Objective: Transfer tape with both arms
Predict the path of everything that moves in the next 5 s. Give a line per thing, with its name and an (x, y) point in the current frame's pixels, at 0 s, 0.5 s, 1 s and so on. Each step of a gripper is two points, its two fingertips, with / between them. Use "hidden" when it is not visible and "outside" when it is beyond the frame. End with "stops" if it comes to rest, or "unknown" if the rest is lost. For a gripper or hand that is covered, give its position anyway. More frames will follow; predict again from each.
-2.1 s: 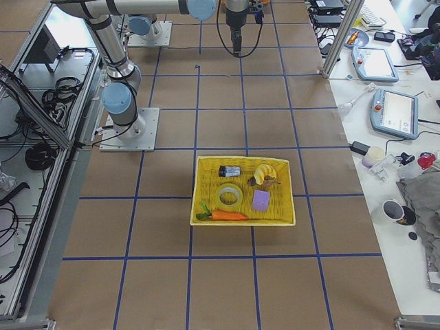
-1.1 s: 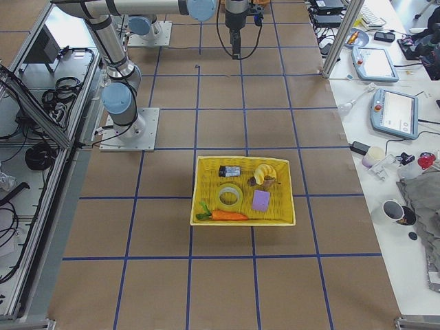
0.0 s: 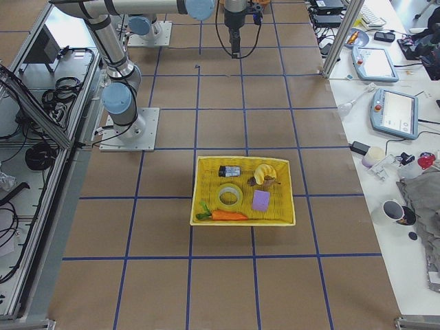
yellow tape roll: (229, 197) (229, 197) (229, 197) (229, 197) (229, 197) (229, 197) (229, 197) (229, 197) (229, 197) (229, 197) (237, 179)
robot's right gripper: (232, 43)/(234, 58) (232, 44)/(234, 58) (232, 43)/(235, 58) (232, 43)/(235, 58) (238, 58)/(240, 71) (251, 100)/(257, 115) (240, 154)/(248, 172) (232, 173)/(239, 190) (220, 179)/(225, 197) (217, 181)/(222, 198) (222, 187)/(223, 192)

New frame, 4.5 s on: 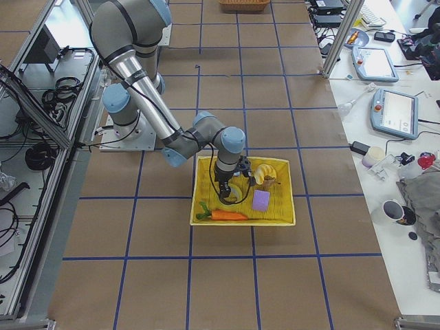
yellow tape roll: (229, 197) (237, 178) (246, 158) (252, 136) (253, 105) (253, 75) (251, 69) stops
robot's left gripper: outside outside outside outside outside outside outside outside outside (252, 12)/(255, 21) (255, 37)/(258, 46)
robot's right gripper: (217, 182)/(222, 198) (223, 187)/(224, 191) (233, 169)/(235, 173) (255, 117)/(255, 120) (258, 76)/(257, 79) (259, 62)/(257, 64) (255, 62)/(253, 64) (255, 58)/(250, 64) (261, 52)/(255, 63) (246, 53)/(246, 66) (240, 51)/(241, 65)

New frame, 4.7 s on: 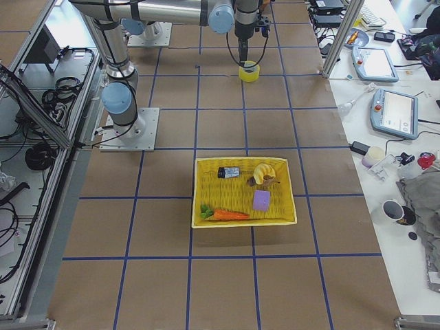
yellow tape roll: (249, 72) (249, 72) (249, 72) (249, 72) (252, 55) (255, 38) (256, 29) hidden hidden hidden hidden
robot's left gripper: (253, 22)/(256, 31) (254, 43)/(258, 52) (249, 53)/(251, 63) (248, 62)/(249, 67) (252, 58)/(252, 60) (257, 34)/(257, 36) (257, 8)/(257, 10) outside outside outside outside

